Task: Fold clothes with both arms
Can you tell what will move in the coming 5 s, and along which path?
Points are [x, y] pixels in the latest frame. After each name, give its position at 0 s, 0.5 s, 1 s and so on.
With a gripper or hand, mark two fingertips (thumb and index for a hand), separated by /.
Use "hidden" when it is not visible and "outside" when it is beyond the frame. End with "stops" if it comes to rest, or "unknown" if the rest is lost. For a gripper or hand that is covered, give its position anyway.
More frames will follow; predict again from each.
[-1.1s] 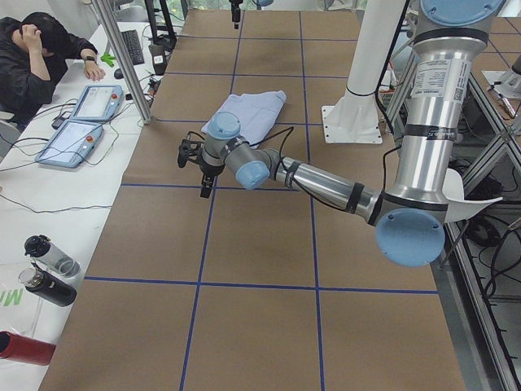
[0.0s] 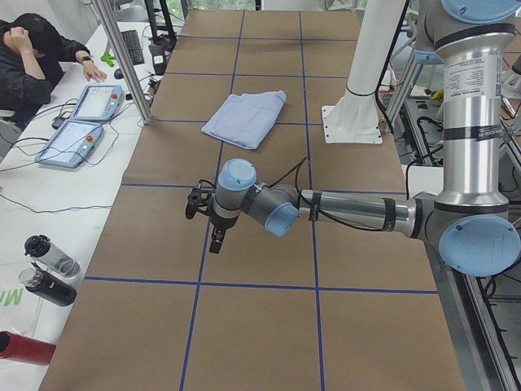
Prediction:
human hand on the left: [26, 34]/[27, 30] [45, 41]/[46, 37] [64, 49]/[66, 44] [87, 65]/[92, 65] [96, 72]/[102, 76] [92, 71]/[98, 75] [89, 70]/[95, 73] [87, 69]/[92, 71] stops
human hand on the right: [88, 80]/[99, 81] [87, 80]/[97, 82] [86, 80]/[95, 83] [87, 76]/[98, 80] [88, 73]/[100, 78] [89, 72]/[100, 78] [88, 70]/[97, 75] [86, 68]/[94, 73] stops
robot's left gripper: [213, 250]/[220, 226] [217, 264]/[224, 238] [224, 270]/[231, 243] [230, 278]/[238, 251] [233, 290]/[245, 262] [234, 291]/[243, 262] [232, 288]/[236, 258] [229, 284]/[231, 255] stops

